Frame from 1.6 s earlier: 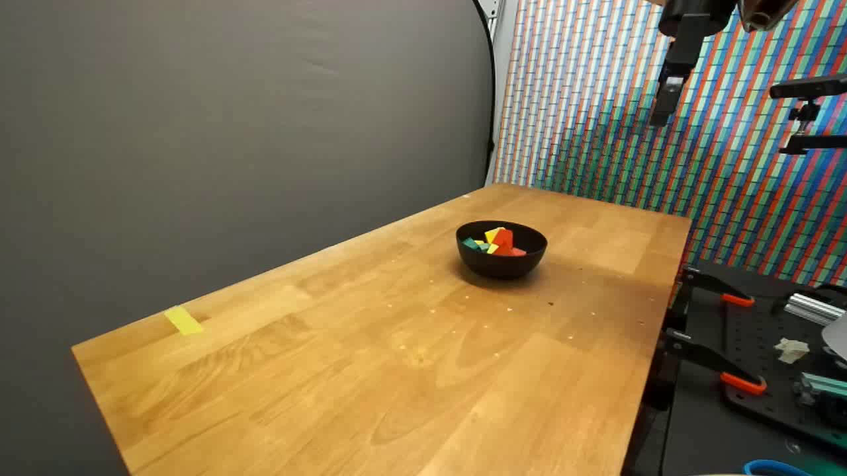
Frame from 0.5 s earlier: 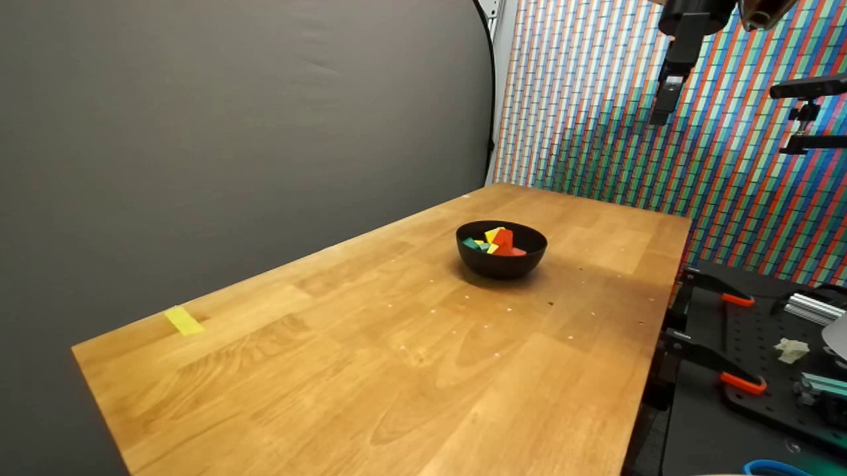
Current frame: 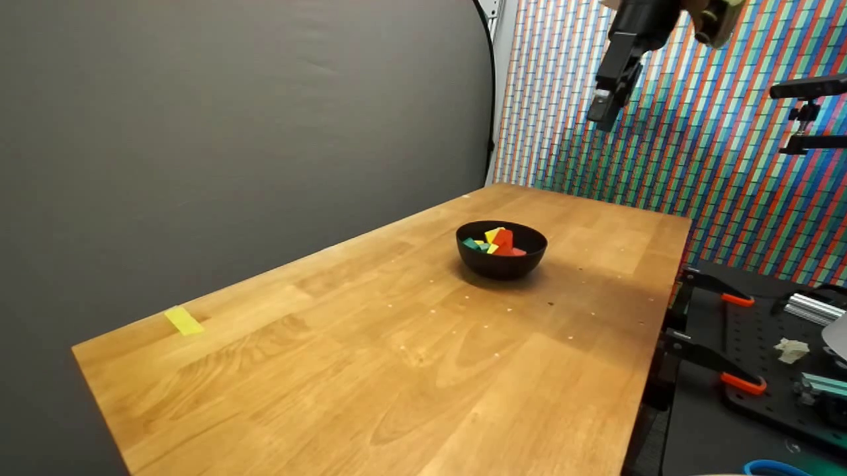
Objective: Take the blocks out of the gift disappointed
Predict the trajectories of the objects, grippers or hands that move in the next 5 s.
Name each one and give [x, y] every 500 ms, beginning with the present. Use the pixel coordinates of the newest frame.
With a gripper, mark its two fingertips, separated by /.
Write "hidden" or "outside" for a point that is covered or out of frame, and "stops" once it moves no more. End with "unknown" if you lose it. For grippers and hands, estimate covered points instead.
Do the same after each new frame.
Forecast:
red tapered block: [503, 239] [503, 239] [503, 239] [503, 239] [503, 239] [503, 239] [500, 238] [485, 229] [461, 227] [432, 305] [406, 314]
gripper: [602, 131]/[594, 123] [537, 164]/[512, 165] [534, 176]/[508, 178] [515, 206]/[488, 210] [513, 222]/[484, 226] [509, 234]/[490, 235] [500, 238]/[488, 238] [489, 224]/[478, 223] [454, 216]/[443, 216] [420, 287]/[410, 297] [402, 206]/[376, 229]

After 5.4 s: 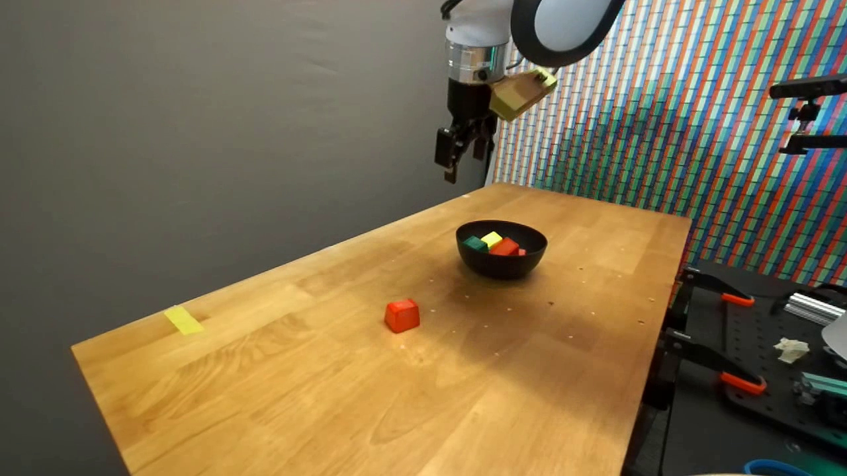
green block: [475, 246] [475, 246] [475, 246] [475, 246] [475, 246] [476, 246] [479, 247] [489, 249] stops
gripper: [476, 159]/[450, 180] [489, 178]/[463, 198] [502, 217]/[472, 234] [492, 229]/[457, 241] [496, 230]/[459, 239] [503, 232]/[465, 239] [503, 235]/[465, 244] [517, 238]/[481, 251] [505, 248]/[481, 257] [490, 256]/[487, 258] [493, 249]/[486, 252]

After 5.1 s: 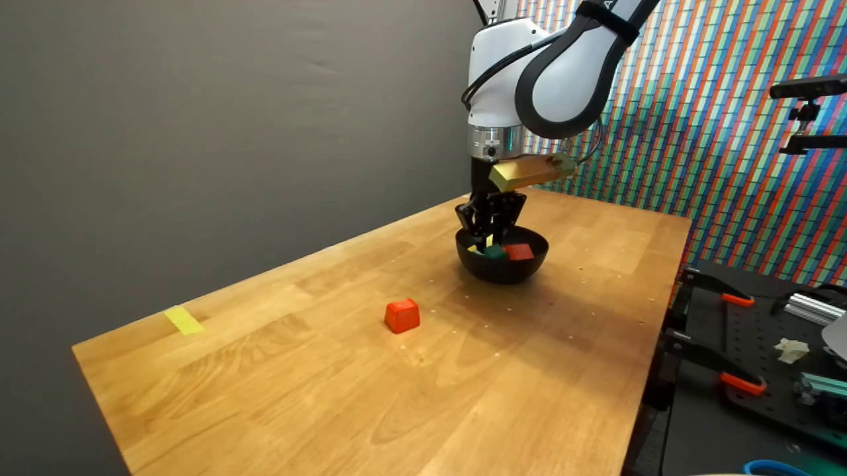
green block: [494, 253] [491, 255] [493, 256] [495, 257] [506, 229] [519, 186] [536, 206] hidden hidden hidden hidden
gripper: [495, 247]/[482, 252] [499, 243]/[465, 254] [498, 253]/[475, 261] [497, 258]/[483, 263] [490, 228]/[478, 233] [510, 155]/[498, 160] [541, 193]/[526, 197] [548, 188]/[512, 193] [512, 179]/[475, 186] [503, 224]/[466, 236] [500, 223]/[464, 235]

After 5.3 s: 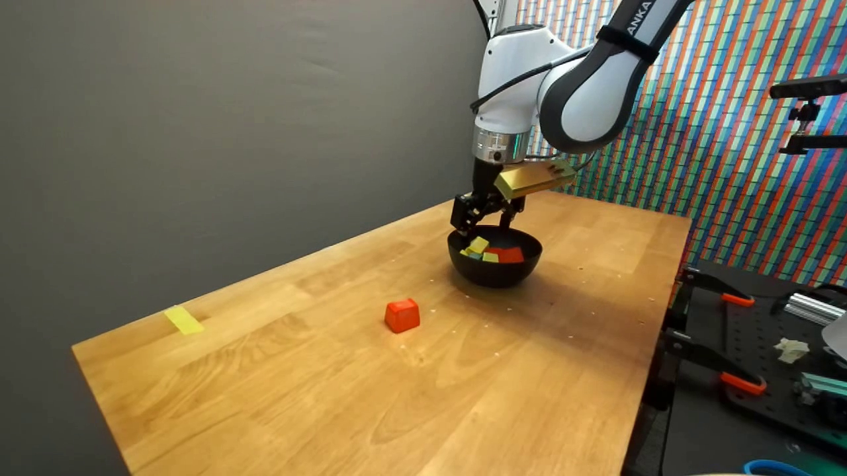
yellow block: [478, 246] [478, 246] [475, 248] [459, 245] [430, 235] [401, 227] [387, 236] stops
gripper: [500, 233]/[466, 245] [489, 245]/[457, 255] [479, 253]/[461, 257] [464, 222]/[447, 228] [427, 176]/[411, 183] [403, 223]/[387, 231] [407, 212]/[377, 227] [451, 188]/[428, 206] [490, 215]/[473, 234] [494, 234]/[477, 255] [483, 244]/[465, 265]

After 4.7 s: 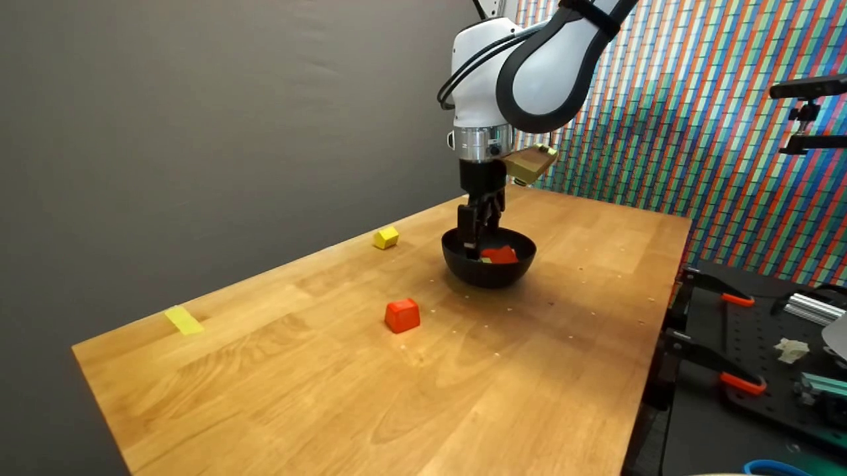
green block: [475, 262] [475, 262] [473, 253] [471, 244] [476, 238] [520, 245] [565, 252] [598, 263] [607, 283] [615, 299] [615, 299]
yellow block: [486, 262] [486, 262] [478, 260] [470, 259] stops
gripper: [491, 238]/[474, 258] [479, 247]/[461, 268] [471, 258]/[460, 274] [469, 263]/[462, 273] [466, 230]/[460, 240] [521, 207]/[513, 216] [602, 256]/[590, 266] [590, 254]/[574, 264] [585, 226]/[553, 246] [564, 208]/[532, 228] [512, 202]/[479, 220]

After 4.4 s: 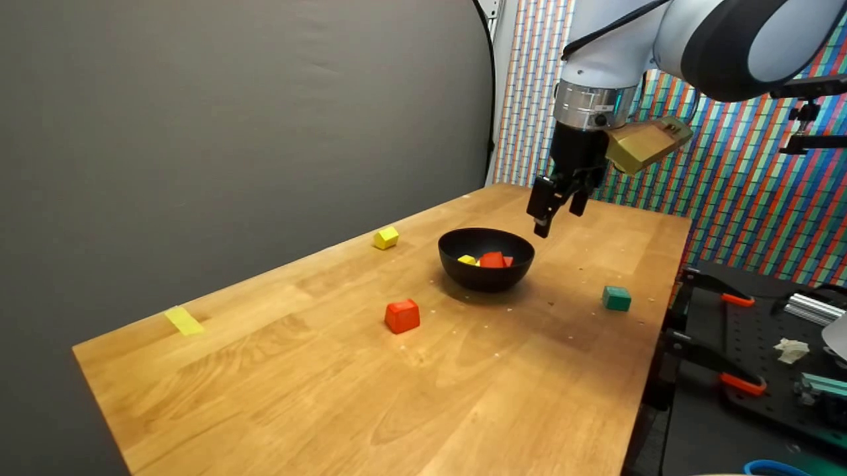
yellow block: [467, 262] [467, 262] [467, 262] [464, 260] [460, 248] [445, 192] [446, 202] [440, 220] [433, 239] stops
red block: [492, 260] [492, 260] [492, 260] [483, 259] [476, 259] stops
gripper: [572, 214]/[541, 234] [521, 195]/[489, 214] [485, 235]/[454, 253] [469, 259]/[452, 271] [460, 253]/[450, 259] [445, 187]/[434, 191] [449, 192]/[437, 197] [444, 226]/[432, 231] [446, 207]/[415, 217] [451, 204]/[416, 213] [483, 231]/[449, 241]

